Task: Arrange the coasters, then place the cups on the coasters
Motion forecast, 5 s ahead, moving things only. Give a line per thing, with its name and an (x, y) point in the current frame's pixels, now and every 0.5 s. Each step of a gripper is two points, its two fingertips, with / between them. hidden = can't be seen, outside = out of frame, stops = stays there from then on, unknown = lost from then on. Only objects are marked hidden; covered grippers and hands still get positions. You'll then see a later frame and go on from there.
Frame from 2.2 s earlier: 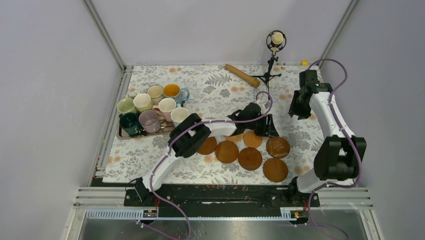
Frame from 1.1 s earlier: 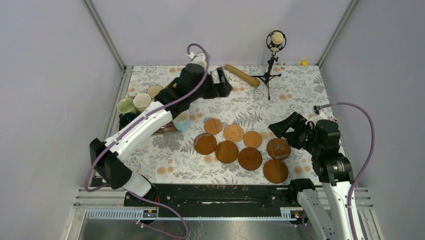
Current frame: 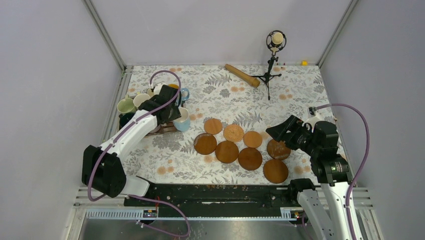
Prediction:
light blue mug with white interior: (181, 119) (181, 119) (183, 122) (190, 123) (210, 119) (212, 114) stops
robot's left gripper: (168, 118)/(175, 115) (171, 122)/(176, 120) (171, 125)/(172, 125) (178, 122)/(179, 122) (202, 113)/(203, 113) (204, 108)/(205, 108) (206, 111)/(207, 112) (205, 112)/(205, 112) (205, 112)/(206, 112) (205, 110)/(210, 112) (192, 94)/(205, 96)

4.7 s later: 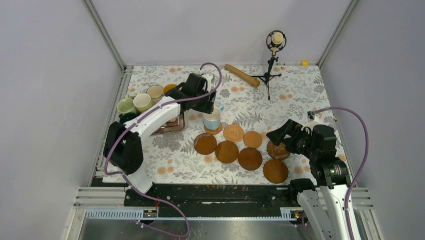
pink mug with white interior: (170, 111) (170, 111) (170, 111) (170, 111) (170, 111) (173, 112) (178, 106) (185, 99) (209, 103) (226, 118) (235, 126)
robot's left gripper: (202, 107)/(212, 110) (167, 89)/(179, 85) (153, 110)/(161, 99) (159, 114)/(165, 104) (162, 115)/(166, 109) (164, 115)/(165, 115) (161, 116)/(162, 115) (173, 99)/(174, 99) (210, 99)/(211, 99) (228, 113)/(228, 113) (234, 118)/(234, 119)

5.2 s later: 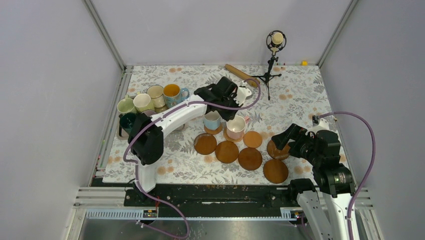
blue mug with orange interior: (174, 96) (174, 96) (174, 96) (174, 96) (174, 96) (174, 96) (174, 96) (174, 96) (174, 96) (179, 96) (209, 101)
robot's left gripper: (233, 117)/(233, 118) (233, 117)/(233, 118) (232, 117)/(233, 118) (232, 115)/(234, 118) (230, 103)/(235, 108) (179, 72)/(191, 74) (161, 84)/(170, 85) (164, 87)/(171, 88) (165, 88)/(167, 88) (167, 87)/(167, 87) (179, 73)/(179, 73)
robot's right gripper: (273, 137)/(288, 142) (273, 137)/(288, 142) (273, 137)/(288, 142) (273, 137)/(288, 142) (272, 137)/(288, 143) (272, 138)/(287, 143) (271, 137)/(287, 142) (273, 135)/(289, 140) (274, 136)/(290, 141) (276, 134)/(291, 140) (280, 127)/(290, 136)

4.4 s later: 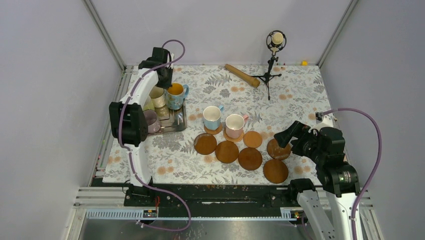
blue mug with orange interior: (175, 95) (205, 100) (235, 105) (264, 109) (270, 112) (270, 114) (272, 119) (279, 133) (282, 139) (283, 141) (282, 142)
robot's left gripper: (167, 88)/(167, 88) (173, 74)/(173, 74) (222, 92)/(222, 92) (252, 101)/(253, 101) (260, 106)/(261, 106) (265, 107)/(265, 107) (260, 100)/(274, 101) (212, 102)/(233, 106) (169, 117)/(191, 125) (163, 120)/(185, 129) (163, 120)/(185, 129)
robot's right gripper: (275, 134)/(291, 140) (279, 128)/(290, 136) (281, 113)/(287, 121) (275, 105)/(282, 113) (272, 112)/(279, 119) (277, 119)/(277, 119) (279, 123)/(279, 123) (292, 137)/(292, 137) (293, 141)/(293, 141) (293, 145)/(293, 145) (292, 145)/(292, 145)

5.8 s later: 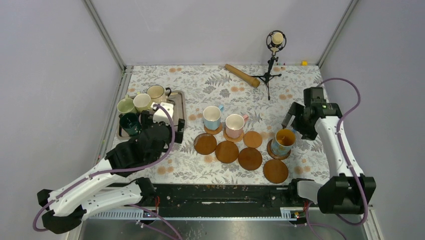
dark green mug: (131, 124) (131, 124) (131, 124) (131, 124) (133, 124) (133, 123) (131, 119) (130, 112) (154, 107) (171, 119) (185, 127)
robot's left gripper: (156, 119)/(179, 124) (137, 119)/(156, 111) (123, 111)/(130, 106) (116, 125)/(123, 118) (124, 128)/(127, 125) (125, 127)/(125, 127) (119, 125)/(119, 125) (120, 120)/(120, 119) (144, 112)/(145, 112) (172, 117)/(172, 117) (171, 131)/(171, 131)
robot's right gripper: (284, 128)/(302, 137) (278, 125)/(294, 134) (269, 124)/(282, 131) (267, 124)/(279, 131) stops

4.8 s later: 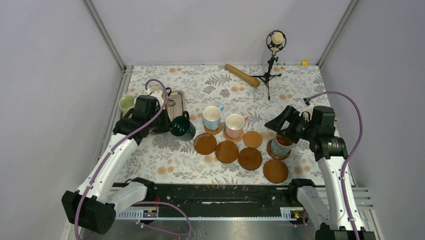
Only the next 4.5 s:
dark green mug: (183, 127) (190, 126) (190, 131) (200, 137) (203, 139) stops
robot's left gripper: (172, 126)/(172, 126) (178, 131)/(179, 131) (180, 138)/(181, 137) (191, 144)/(191, 143) (194, 144)/(195, 144) (194, 145)/(195, 144) (194, 145)/(194, 144) (195, 145)/(197, 142) (196, 136)/(203, 126) (148, 115)/(155, 105)

